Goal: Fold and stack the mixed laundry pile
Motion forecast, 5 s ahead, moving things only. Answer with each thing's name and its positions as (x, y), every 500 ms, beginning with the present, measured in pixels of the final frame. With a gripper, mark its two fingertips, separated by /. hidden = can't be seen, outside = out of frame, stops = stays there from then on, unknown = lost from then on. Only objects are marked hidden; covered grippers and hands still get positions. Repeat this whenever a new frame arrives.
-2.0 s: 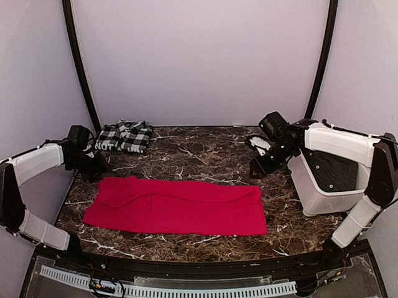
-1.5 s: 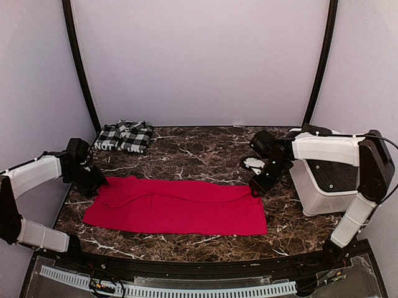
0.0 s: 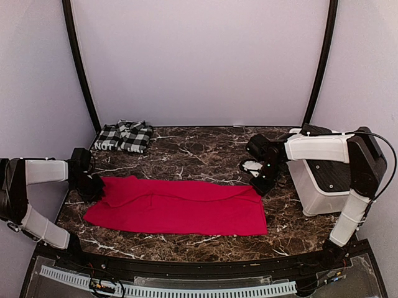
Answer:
red shirt: (177, 207) (177, 207) (177, 206) (179, 194) (181, 188) (180, 190) (181, 194) (182, 197) stops
left gripper: (101, 197)/(104, 194) (101, 195)/(103, 193) (101, 188)/(102, 187) (105, 153)/(107, 152) (110, 142)/(112, 140) (108, 149)/(110, 147) (106, 164)/(108, 162) (105, 179)/(107, 176) (103, 185)/(105, 182) (103, 190)/(105, 187) (106, 197)/(108, 195)
right gripper: (257, 193)/(261, 195) (257, 193)/(261, 195) (257, 190)/(261, 192) (255, 164)/(259, 167) (252, 154)/(255, 156) (253, 164)/(256, 166) (255, 170)/(259, 173) (258, 177)/(261, 179) (260, 180)/(263, 182) (261, 183)/(264, 185) (263, 187)/(266, 189)

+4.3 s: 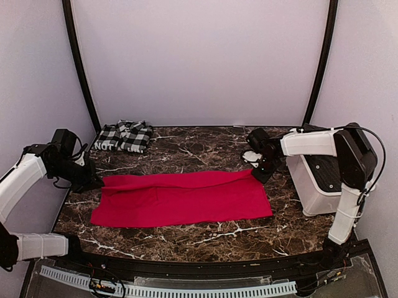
left gripper: (102, 187)/(104, 184) (106, 195)/(108, 193) (105, 197)/(110, 194) (110, 187)/(122, 180) (127, 186)/(137, 179) (133, 193)/(144, 188) (143, 194)/(151, 191) (152, 192)/(162, 189) (146, 199)/(157, 195) (128, 202)/(139, 195) (103, 192)/(114, 181)
right gripper: (261, 181)/(264, 183) (262, 186)/(265, 187) (262, 185)/(267, 188) (256, 168)/(266, 177) (254, 161)/(263, 172) (253, 161)/(262, 172) (253, 161)/(262, 172) (253, 161)/(262, 172) (246, 171)/(255, 177) (235, 182)/(244, 183) (202, 201)/(215, 204)

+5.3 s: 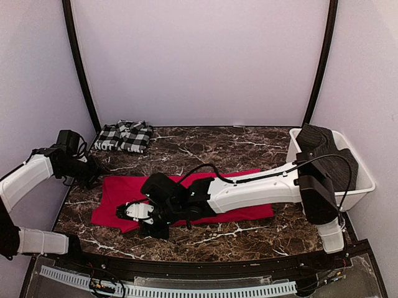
left gripper: (99, 185)/(110, 173) (100, 184)/(111, 171) (101, 183)/(111, 170) (102, 181)/(111, 167) (103, 179)/(112, 166) (104, 179)/(113, 166) (104, 179)/(113, 166) (104, 179)/(113, 166) (104, 179)/(113, 166) (106, 187)/(115, 174) (112, 208)/(122, 199)
right gripper: (150, 235)/(165, 239) (136, 240)/(150, 242) (131, 242)/(143, 244) (130, 240)/(142, 242) (129, 234)/(141, 236) (131, 231)/(143, 232) (134, 237)/(147, 239) (131, 236)/(145, 238) (128, 234)/(143, 237) (129, 225)/(146, 229) (139, 201)/(156, 206)

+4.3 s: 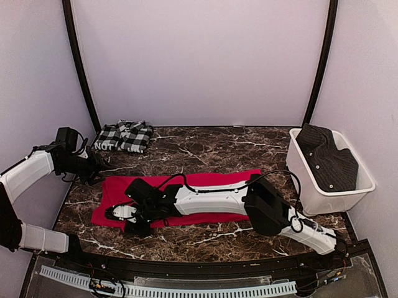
left gripper: (104, 179)/(113, 166) (110, 201)/(120, 191) (117, 223)/(127, 216) (120, 234)/(128, 228) (121, 233)/(125, 230) (123, 232)/(126, 230) (124, 217)/(128, 214) (125, 202)/(131, 198) (126, 193)/(139, 184) (126, 194)/(140, 187) (113, 186)/(126, 178)
right gripper: (126, 233)/(142, 237) (136, 209)/(153, 213) (147, 189)/(164, 193) (157, 192)/(174, 196) (158, 192)/(175, 197) (158, 192)/(176, 197) (170, 185)/(187, 190) (184, 178)/(200, 183) (211, 173)/(223, 177) (221, 189)/(231, 190) (241, 185)/(249, 186)

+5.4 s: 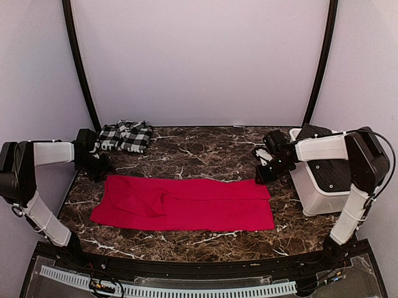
red shirt: (183, 204) (183, 204) (183, 204) (183, 203) (181, 202) (182, 202) (187, 204) (192, 206) (194, 209) (195, 214) (195, 214)
left gripper: (104, 180)/(116, 172) (105, 182)/(115, 174) (107, 181)/(111, 177) (104, 180)/(107, 178) (99, 180)/(103, 176) (104, 179)/(112, 174) (124, 177)/(134, 173) (144, 175)/(156, 171) (163, 167)/(174, 164) (180, 156)/(191, 155) (165, 153)/(176, 150)
right gripper: (256, 183)/(263, 184) (255, 183)/(262, 184) (257, 182)/(261, 184) (258, 182)/(261, 183) (258, 182)/(261, 183) (255, 186)/(259, 187) (243, 201)/(250, 202) (232, 216)/(241, 216) (214, 223)/(226, 223) (193, 227)/(209, 226) (212, 183)/(225, 184)

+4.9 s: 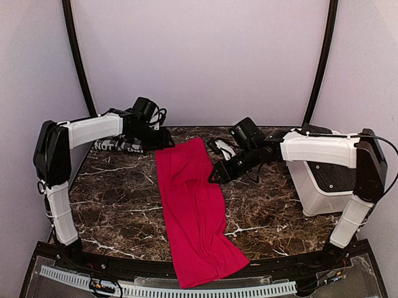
red shirt: (195, 215) (198, 211) (190, 194) (190, 194) (189, 195) (186, 196) (186, 196) (186, 196) (186, 196) (186, 198) (187, 193)
left gripper: (163, 149)/(175, 146) (172, 165)/(180, 162) (170, 151)/(178, 148) (170, 146)/(180, 143) (186, 171)/(197, 169) (185, 174)/(194, 171) (167, 205)/(175, 201) (148, 236)/(155, 231) (146, 248)/(151, 243) (151, 254)/(154, 251) (154, 239)/(157, 237)
right gripper: (208, 181)/(222, 183) (222, 187)/(235, 188) (225, 189)/(238, 189) (215, 196)/(228, 197) (213, 231)/(225, 231) (211, 243)/(222, 243) (214, 246)/(225, 246) (217, 249)/(228, 248) (218, 250)/(226, 250) (218, 252)/(222, 253) (215, 236)/(218, 238)

